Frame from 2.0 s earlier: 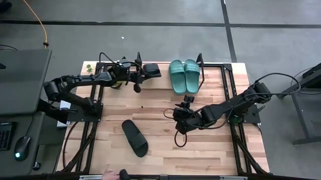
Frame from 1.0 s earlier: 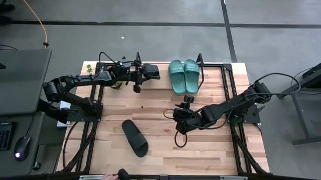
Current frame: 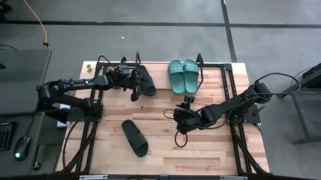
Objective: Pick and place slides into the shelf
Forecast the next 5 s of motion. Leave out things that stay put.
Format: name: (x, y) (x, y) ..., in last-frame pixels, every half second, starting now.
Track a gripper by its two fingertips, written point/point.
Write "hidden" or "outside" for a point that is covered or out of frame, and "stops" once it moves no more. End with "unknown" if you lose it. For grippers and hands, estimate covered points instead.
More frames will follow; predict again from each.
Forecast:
robot's left gripper: (148, 81)/(148, 92) (154, 95)/(153, 103) (142, 101)/(143, 110) (133, 98)/(137, 106) (132, 96)/(136, 103) stops
robot's right gripper: (175, 109)/(176, 105) (170, 111)/(171, 107) (166, 112)/(166, 108) (165, 109)/(165, 105) (161, 104)/(161, 100) (157, 99)/(158, 96) (152, 98)/(153, 94) (147, 94)/(148, 90) (152, 95)/(153, 91) (148, 94)/(149, 90) (157, 90)/(158, 86)

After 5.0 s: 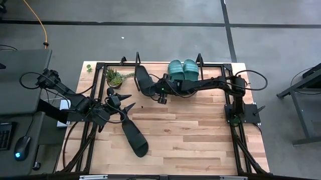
robot's right gripper: (157, 90)/(158, 86) (160, 92)/(160, 88) (155, 94)/(156, 90) (155, 94)/(156, 91) (158, 99)/(159, 96) (155, 123)/(155, 119) (152, 132)/(151, 128) (149, 144)/(148, 140) (146, 145)/(144, 138) (145, 146)/(143, 139) (143, 141)/(142, 135)

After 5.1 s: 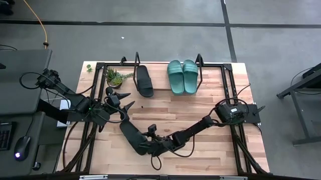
black slide sandal: (134, 138) (133, 137) (133, 136) (138, 126) (143, 115) (151, 100) (159, 82) (161, 78) (160, 79) stops
robot's right gripper: (143, 141)/(142, 134) (143, 139)/(142, 136) (143, 136)/(143, 136) (147, 125)/(147, 125) (152, 113)/(152, 113) (159, 98)/(159, 98) (166, 83)/(166, 83) (168, 76)/(168, 76) (165, 77)/(165, 77) (163, 81)/(163, 81) (165, 83)/(165, 83)

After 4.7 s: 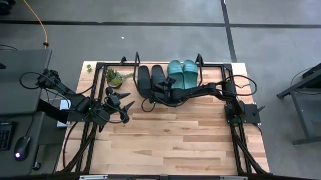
robot's left gripper: (131, 94)/(135, 101) (131, 94)/(135, 101) (131, 94)/(135, 101) (131, 94)/(135, 101) (131, 95)/(135, 102) (134, 100)/(136, 108) (140, 106)/(141, 115) (139, 95)/(140, 102) (139, 91)/(141, 99) (138, 91)/(140, 98) (136, 91)/(138, 98)
robot's right gripper: (163, 82)/(163, 82) (165, 84)/(165, 84) (164, 85)/(165, 81) (164, 87)/(166, 83) (161, 95)/(162, 90) (156, 108)/(156, 103) (159, 112)/(158, 106) (174, 98)/(173, 93) (192, 93)/(192, 89) (193, 94)/(194, 90) (197, 98)/(196, 94)

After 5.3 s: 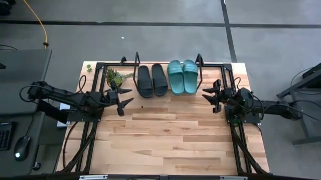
robot's left gripper: (133, 91)/(135, 98) (129, 92)/(130, 99) (125, 92)/(126, 99) (122, 92)/(123, 99) (123, 94)/(124, 102) (124, 96)/(125, 103) (126, 103)/(126, 111) stops
robot's right gripper: (202, 95)/(202, 90) (203, 96)/(203, 91) (203, 95)/(203, 90) (203, 95)/(203, 91) (203, 95)/(203, 91) (203, 95)/(203, 91) (201, 101)/(201, 97) (199, 97)/(200, 93) stops

